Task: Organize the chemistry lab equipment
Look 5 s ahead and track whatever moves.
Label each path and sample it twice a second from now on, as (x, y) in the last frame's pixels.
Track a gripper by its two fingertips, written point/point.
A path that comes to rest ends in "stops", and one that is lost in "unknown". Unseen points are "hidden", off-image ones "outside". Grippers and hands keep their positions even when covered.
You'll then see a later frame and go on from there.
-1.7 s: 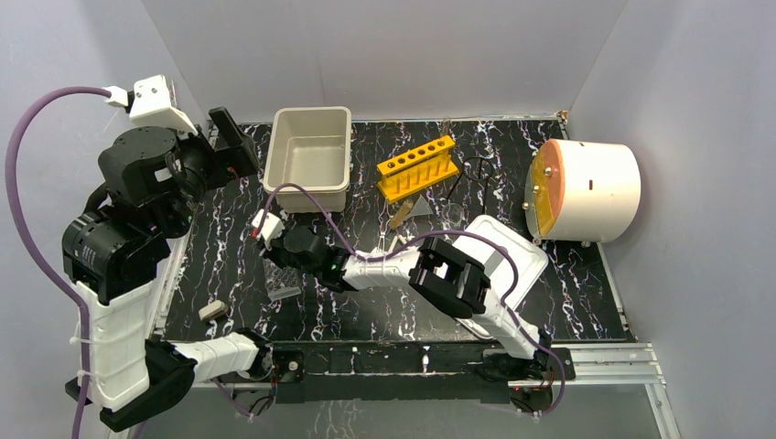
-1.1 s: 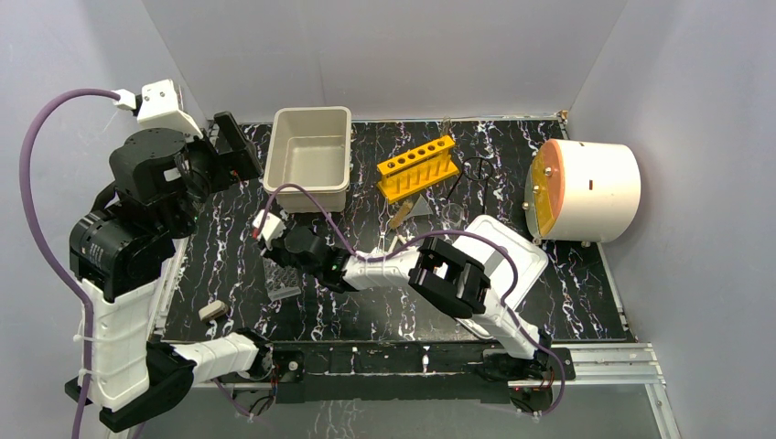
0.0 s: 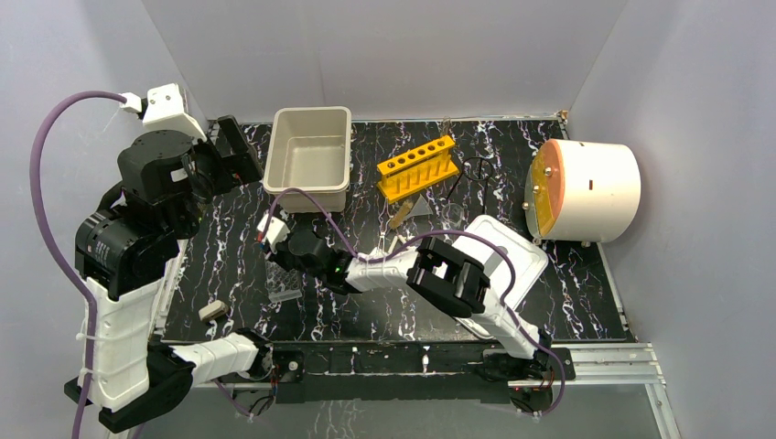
black wire tripod stand: (474, 179) (474, 179) (474, 179) (474, 179) (474, 179) (474, 179) (474, 179) (474, 179) (474, 179) (474, 179) (486, 169)
robot's left gripper: (201, 159)/(253, 146) (199, 160)/(251, 146) (197, 162)/(250, 148) (198, 162)/(251, 149) (208, 162)/(260, 151) (260, 187)/(305, 184) (309, 211)/(345, 204) stops
robot's right gripper: (267, 247)/(269, 243) (268, 250)/(271, 246) (269, 248)/(272, 246) (268, 255)/(278, 241) (271, 260)/(286, 239) (340, 236)/(363, 226) (388, 228)/(410, 229) (381, 240)/(397, 238) (384, 214)/(400, 212) (461, 145)/(484, 145) (489, 169)/(504, 170)

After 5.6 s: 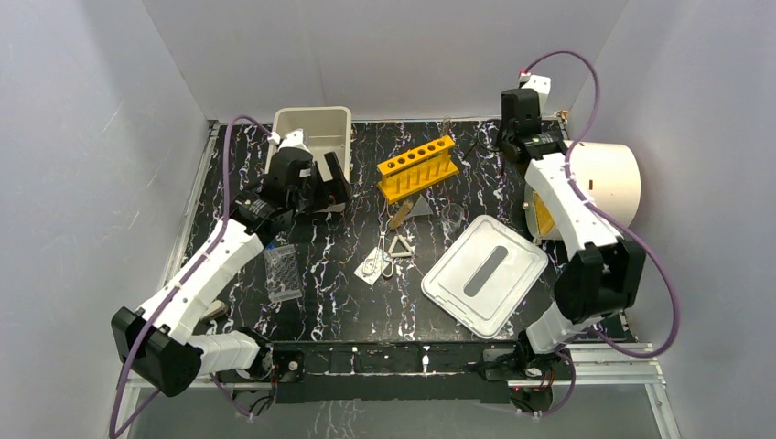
black wire tripod stand: (510, 152) (422, 122) (343, 120) (305, 151) (315, 155) (318, 153) stops
robot's left gripper: (314, 197)/(350, 187) (274, 173)/(305, 152) (250, 186)/(275, 162) (252, 206)/(275, 183) (257, 205)/(279, 182) (256, 193)/(279, 171) (269, 184)/(293, 165) (316, 185)/(342, 183) (325, 188)/(351, 185) (330, 187)/(357, 183) (322, 188)/(351, 184)
robot's right gripper: (512, 138)/(512, 138) (477, 88)/(477, 88) (346, 119)/(346, 119) (323, 141)/(323, 141) (334, 148)/(334, 148) (326, 139)/(339, 134) (323, 122)/(346, 116) (392, 116)/(421, 112) (461, 193)/(492, 198) (445, 216)/(474, 219) (440, 209)/(469, 208)

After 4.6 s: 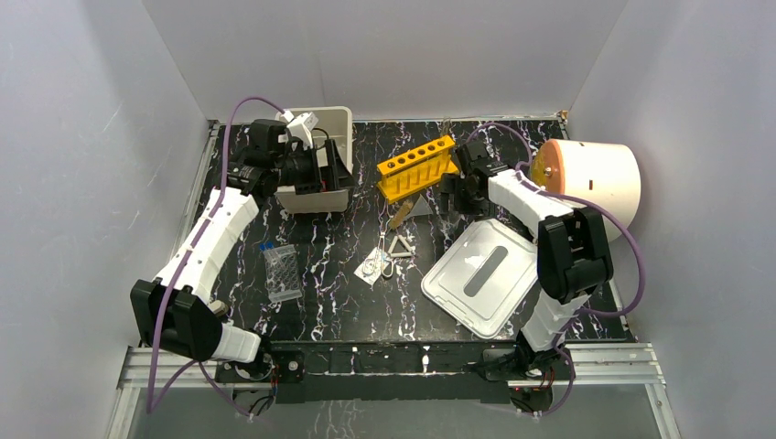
beige plastic bin: (312, 159) (312, 159) (312, 159) (312, 159) (312, 159) (312, 159) (312, 160) (316, 163) (322, 168) stops
small clear round dish: (452, 213) (452, 213) (452, 213) (447, 212) (420, 192) (360, 152) (324, 179) (332, 187) (338, 190) hidden hidden
robot's left gripper: (330, 187)/(357, 183) (322, 188)/(351, 184) (318, 188)/(348, 184) (305, 192)/(338, 186) (295, 186)/(329, 175) (270, 196)/(302, 178) stops
robot's right gripper: (444, 216)/(474, 219) (440, 208)/(469, 208) (435, 214)/(465, 212) (438, 215)/(457, 213) (414, 181)/(434, 178) (339, 141)/(359, 136) (320, 180)/(337, 172) (334, 187)/(351, 178) (333, 192)/(350, 184) (332, 200)/(354, 189) (321, 186)/(346, 176)

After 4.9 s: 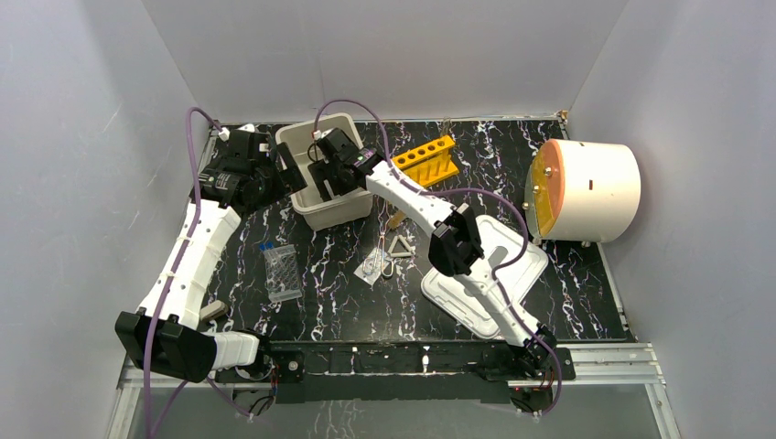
clear plastic funnel: hidden (418, 206) (418, 206) (418, 206) (419, 207) (421, 213) (424, 219) (427, 207) (426, 195) (420, 195) (389, 183)
robot's left gripper: (266, 201)/(301, 184) (266, 193)/(302, 177) (304, 181)/(340, 175) (315, 181)/(349, 175) (315, 183)/(349, 177) (316, 183)/(350, 177) (320, 185)/(353, 179) (345, 187)/(372, 176) (390, 203)/(406, 193) (400, 193)/(405, 189) (398, 186)/(399, 186)
robot's right gripper: (326, 198)/(349, 186) (323, 156)/(352, 146) (419, 194)/(448, 199) (418, 197)/(441, 210) (418, 198)/(440, 210) (423, 206)/(436, 208) (431, 208)/(431, 208) (448, 175)/(448, 175) (429, 177)/(429, 177) (427, 180)/(427, 180) (420, 169)/(433, 180)

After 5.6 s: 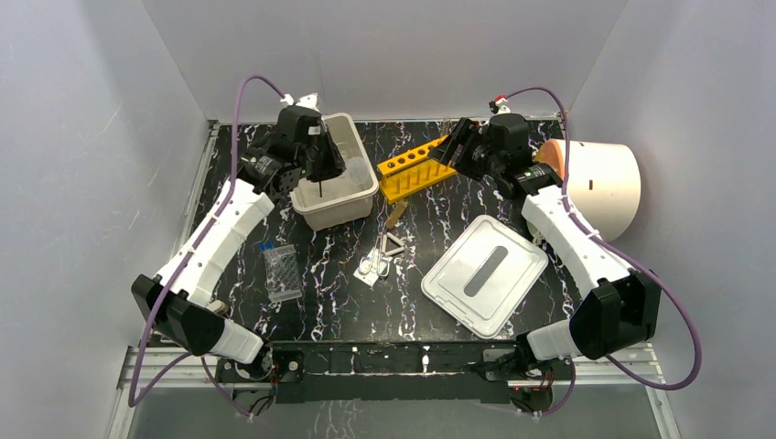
clear plastic funnel: (352, 169) (310, 190) (316, 196) stops
white clay triangle: (392, 245) (392, 245) (392, 245) (392, 245) (392, 245) (392, 245) (392, 245) (392, 240) (393, 226) (375, 191) (338, 173)
robot's left gripper: (341, 167)/(343, 166) (310, 188)/(312, 188) (316, 196)/(319, 196) (323, 195)/(331, 194) (312, 184)/(340, 178) (296, 170)/(333, 160) (306, 185)/(340, 173) (305, 184)/(339, 173) (304, 184)/(339, 172) (284, 183)/(321, 170) (247, 173)/(286, 154)
robot's right gripper: (431, 153)/(451, 163) (426, 155)/(446, 163) (413, 149)/(434, 152) (408, 166)/(429, 167) (391, 200)/(413, 200) (393, 238)/(408, 235) (391, 241)/(402, 237) (400, 238)/(400, 238) (401, 216)/(401, 216) (374, 166)/(374, 166) (333, 175)/(333, 175)

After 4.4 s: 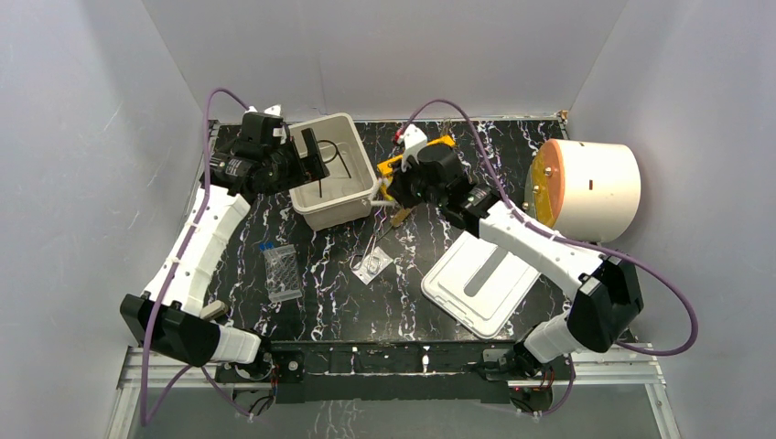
white clay triangle: (381, 195) (340, 171) (323, 188) hidden hidden (327, 196) stops
robot's left gripper: (291, 184)/(327, 172) (258, 175)/(297, 158) (242, 174)/(282, 155) (242, 174)/(283, 157) (242, 174)/(283, 158) (252, 171)/(294, 158) (263, 170)/(305, 160) (265, 171)/(307, 161) stops
robot's right gripper: (390, 189)/(390, 189) (344, 167)/(344, 167) (322, 186)/(322, 186) (318, 192)/(320, 191) (312, 193)/(323, 186) (347, 180)/(370, 175) (395, 209)/(416, 214) (394, 222)/(405, 225) (391, 220)/(401, 224) (399, 221)/(406, 222) (402, 223)/(419, 224)

